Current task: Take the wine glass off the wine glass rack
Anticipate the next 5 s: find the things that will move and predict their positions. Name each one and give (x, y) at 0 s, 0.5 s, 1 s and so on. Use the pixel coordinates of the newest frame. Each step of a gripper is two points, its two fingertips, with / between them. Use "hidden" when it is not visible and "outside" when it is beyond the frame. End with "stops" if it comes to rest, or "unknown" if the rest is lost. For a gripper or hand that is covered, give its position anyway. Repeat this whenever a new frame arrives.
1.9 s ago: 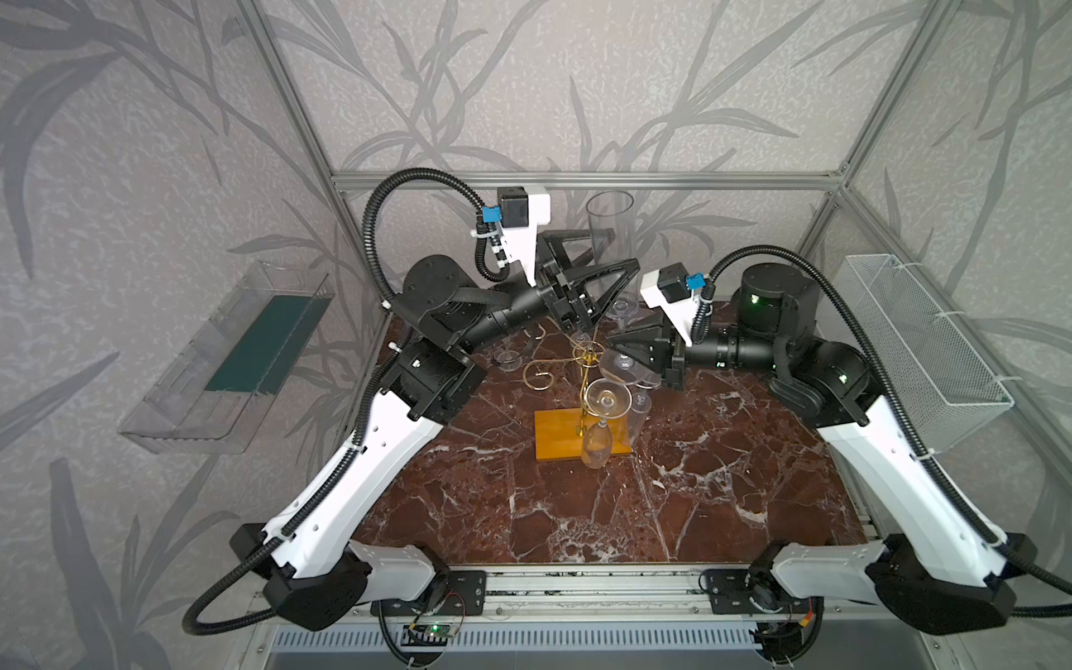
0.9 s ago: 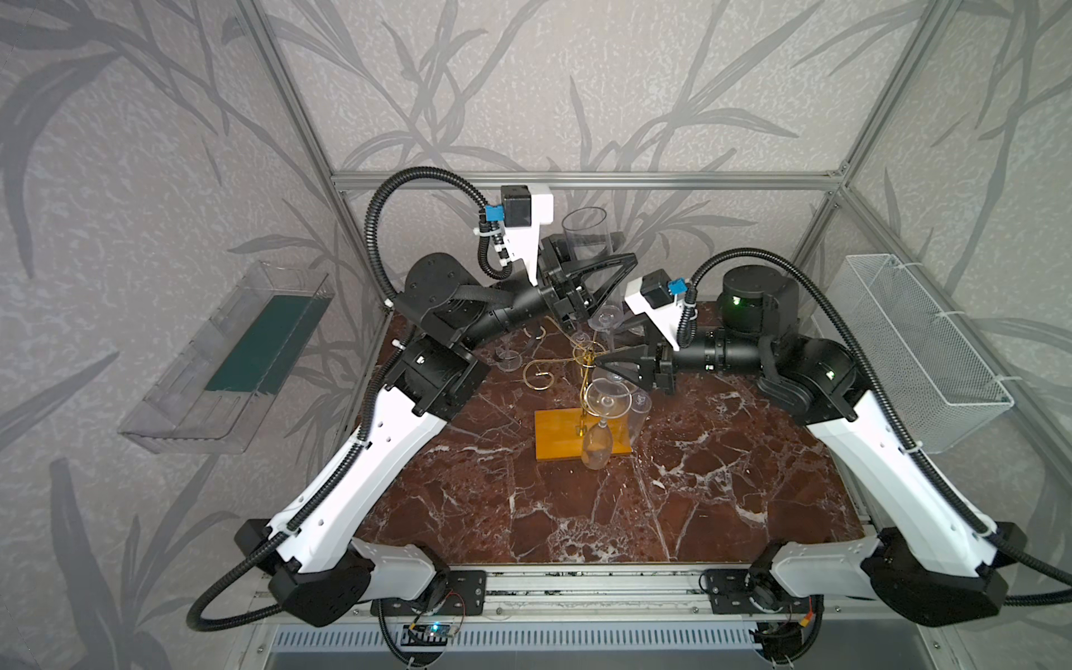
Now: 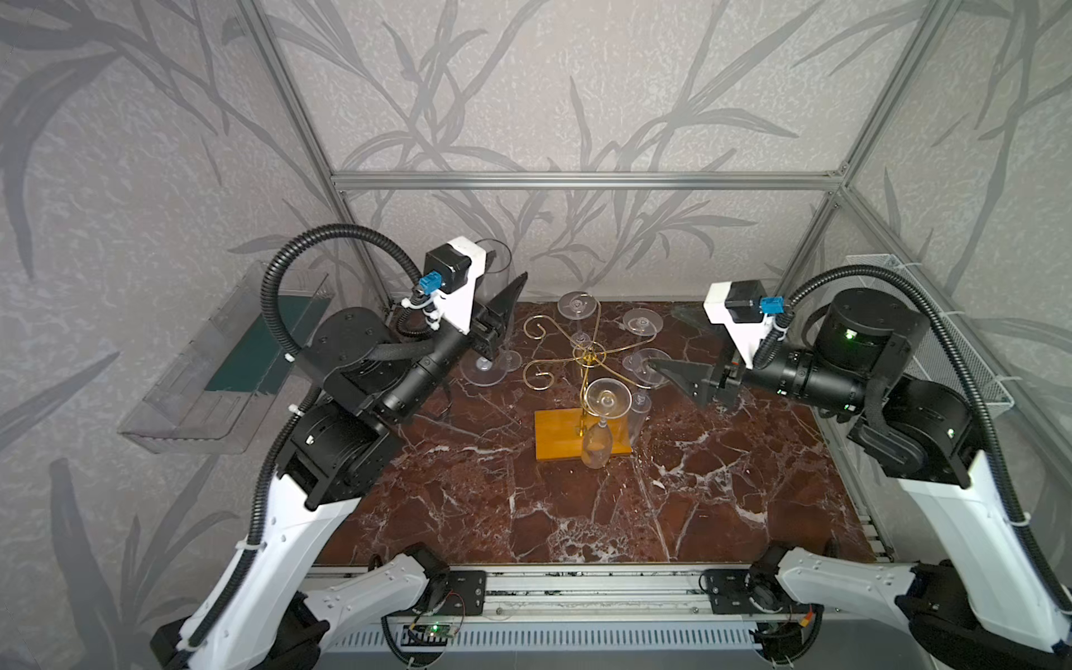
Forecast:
clear champagne flute: (487, 307) hidden (469, 372) (494, 367) (502, 366) stops
robot's left gripper: (498, 256)/(524, 274) (445, 302)/(470, 308) (462, 325)/(482, 326) (485, 326)/(503, 327) (491, 320)/(508, 320) (494, 320)/(511, 320) (491, 319)/(512, 320) (484, 325)/(514, 326) (469, 325)/(504, 325) (452, 322)/(489, 321) (445, 335)/(483, 334)
robot's right gripper: (650, 360)/(668, 313) (677, 374)/(703, 333) (715, 392)/(748, 360) (737, 392)/(777, 366) (732, 384)/(774, 360) (730, 381)/(772, 357) (732, 381)/(774, 357) (736, 382)/(779, 359) (721, 374)/(763, 348) (697, 369)/(735, 341) (699, 374)/(735, 348)

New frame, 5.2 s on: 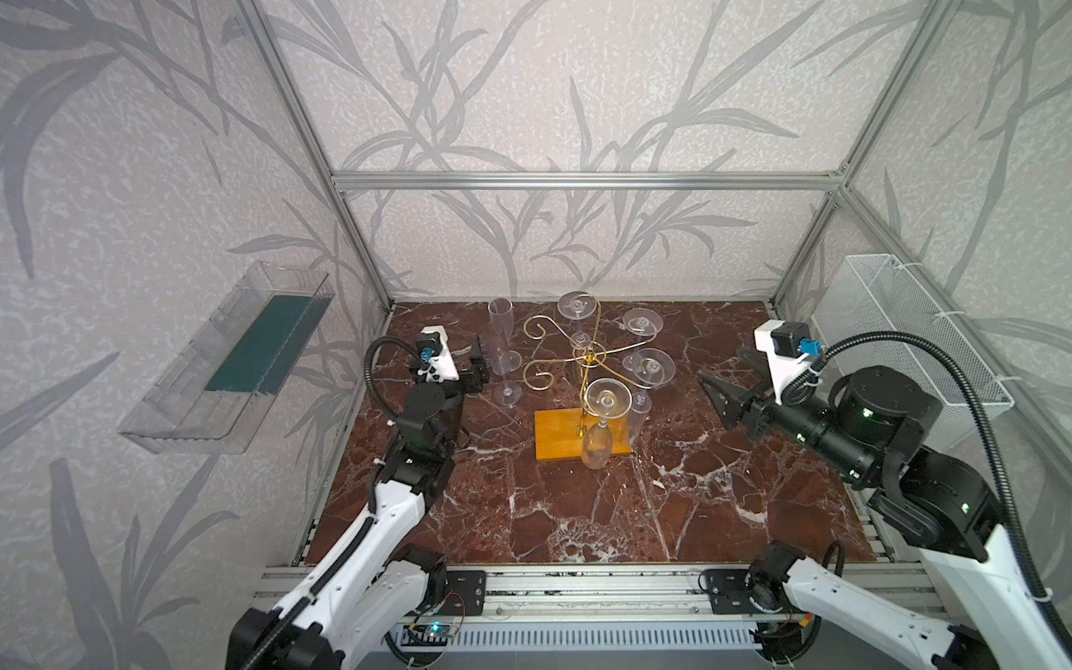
clear rounded champagne flute: (600, 429) (600, 429) (600, 429) (599, 428) (597, 423) (595, 419) (595, 422) (592, 424) (587, 420) (595, 411) (611, 409)
robot's left gripper: (438, 338)/(477, 336) (420, 358)/(460, 353) (418, 373)/(457, 366) (422, 379)/(459, 372) (424, 383)/(460, 376) stops
robot's right gripper: (696, 373)/(731, 349) (670, 374)/(685, 372) (627, 402)/(634, 405) (625, 396)/(628, 401) (618, 397)/(620, 401) (618, 397)/(618, 398) (620, 399)/(620, 400) (618, 396)/(618, 396) (605, 387)/(605, 387) (615, 378)/(615, 378) (636, 376)/(636, 377)

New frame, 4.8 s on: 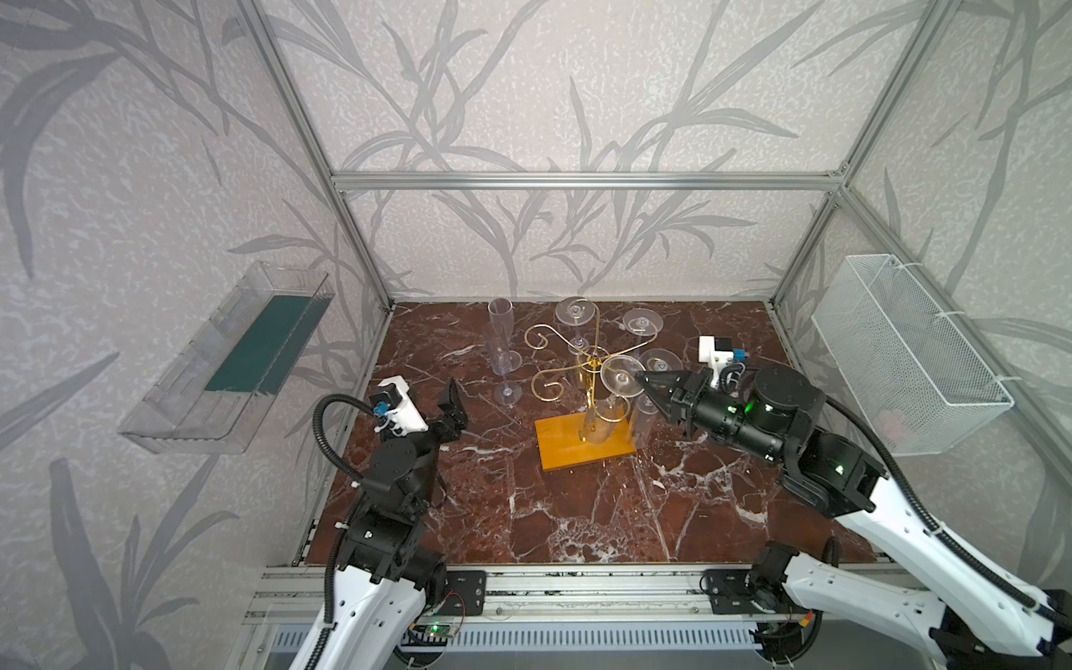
clear rounded champagne flute: (608, 407) (616, 412) (644, 426) (677, 425) (716, 364) (708, 297) (657, 271) (613, 279) (602, 282) (592, 279) (568, 276)
robot's left gripper: (417, 388)/(453, 380) (417, 389)/(453, 380) (415, 391)/(451, 382) (413, 392)/(450, 384) (402, 371)/(442, 365) (465, 318)/(499, 330) (553, 318)/(571, 340) (605, 324)/(612, 345) (619, 333)/(622, 342) (620, 336)/(620, 337) (586, 322)/(587, 324)
robot's right gripper: (636, 376)/(636, 377) (639, 380)/(639, 381) (663, 395)/(663, 396) (690, 402)/(690, 403) (723, 360)/(724, 360) (695, 335)/(696, 334) (651, 344)/(651, 343) (627, 366)/(627, 365) (617, 368)/(617, 367) (616, 368)/(617, 367) (630, 376)/(653, 334)

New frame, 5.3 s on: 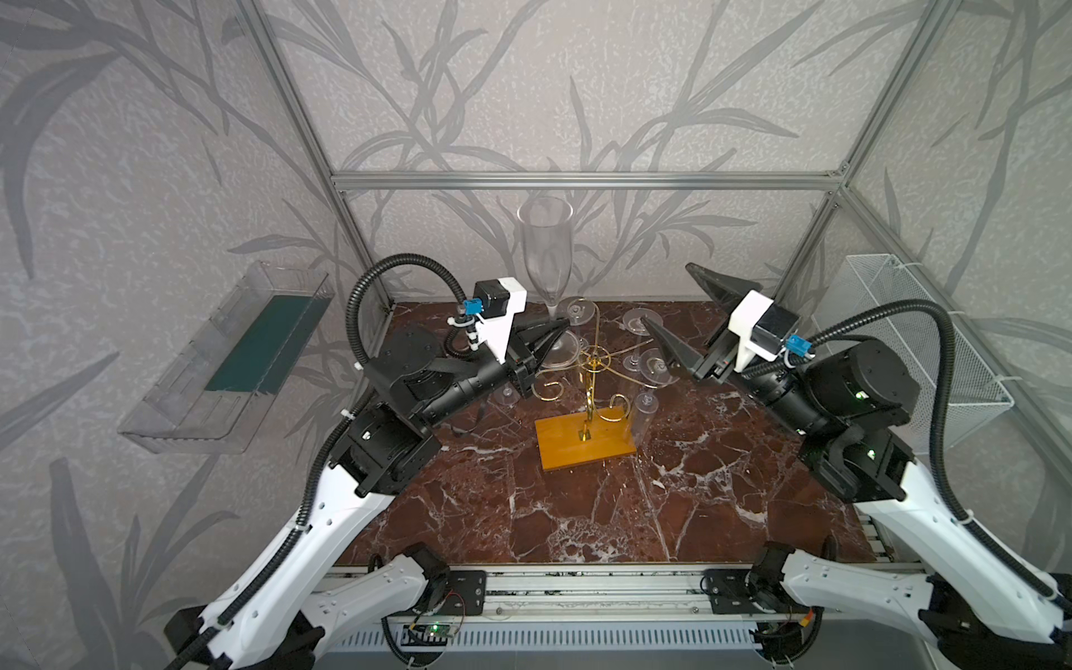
clear rounded champagne flute: (549, 273) (573, 286) (592, 293) (613, 297) (647, 288) (681, 279) (708, 276) (693, 312) (672, 329) (665, 335) (664, 339)
robot's left gripper: (565, 319)/(567, 322) (570, 322)/(572, 325) (586, 333)/(588, 336) (590, 336)/(592, 339) (566, 326)/(588, 354) (522, 334)/(549, 358) (498, 340)/(528, 361) (490, 344)/(520, 361) (467, 345)/(499, 354) stops
robot's right gripper: (645, 316)/(685, 269) (611, 290)/(640, 243) (575, 291)/(598, 251) (580, 284)/(595, 255) (581, 283)/(600, 252) (614, 249)/(642, 217) (687, 232)/(716, 217) (677, 287)/(699, 278) (653, 311)/(672, 304) (646, 319)/(664, 313) (647, 323)/(665, 316)

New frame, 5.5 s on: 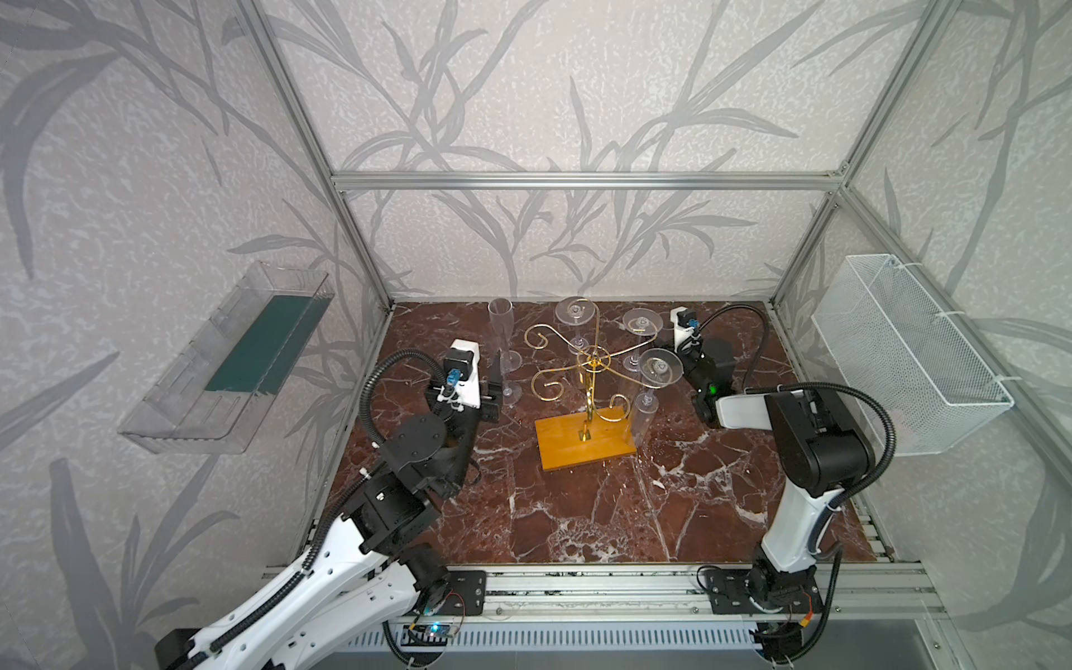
robot's left gripper: (468, 346)/(500, 352) (467, 348)/(499, 355) (463, 348)/(496, 356) (463, 353)/(496, 361) (460, 359)/(493, 366) (458, 365)/(490, 372) stops
robot's right gripper: (646, 330)/(667, 323) (650, 327)/(675, 318) (694, 305)/(725, 301) (730, 343)/(751, 349) (717, 365)/(727, 376) (714, 366)/(718, 379) (706, 363)/(705, 375) (688, 358)/(687, 368) (671, 361)/(671, 368) (670, 361)/(669, 363) (680, 360)/(680, 361)

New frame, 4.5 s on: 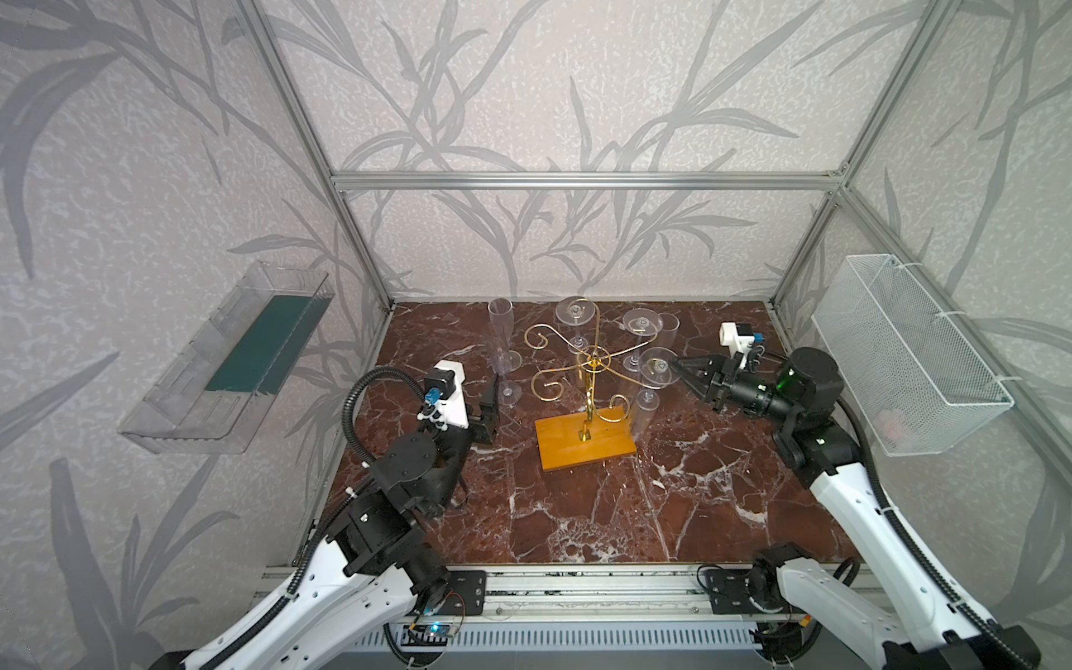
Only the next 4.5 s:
clear straight-sided champagne flute: (648, 399) (655, 397) (652, 401) (637, 404) (630, 384) (650, 367) (683, 365) (726, 333) (723, 286) (680, 270)
robot's left gripper: (468, 369)/(500, 375) (463, 370)/(494, 375) (462, 370)/(494, 375) (462, 370)/(494, 375) (454, 371)/(486, 376) (449, 375)/(481, 380) (449, 375)/(481, 380) (451, 366)/(484, 372) (512, 317)/(549, 337) (577, 328)/(605, 356)
robot's right gripper: (670, 361)/(669, 363) (680, 360)/(680, 361) (682, 363)/(682, 364) (653, 363)/(652, 364) (644, 340)/(644, 341) (667, 326)/(667, 327) (702, 328)/(701, 329) (732, 311)/(732, 311) (695, 318)/(696, 317) (642, 356)/(643, 354)

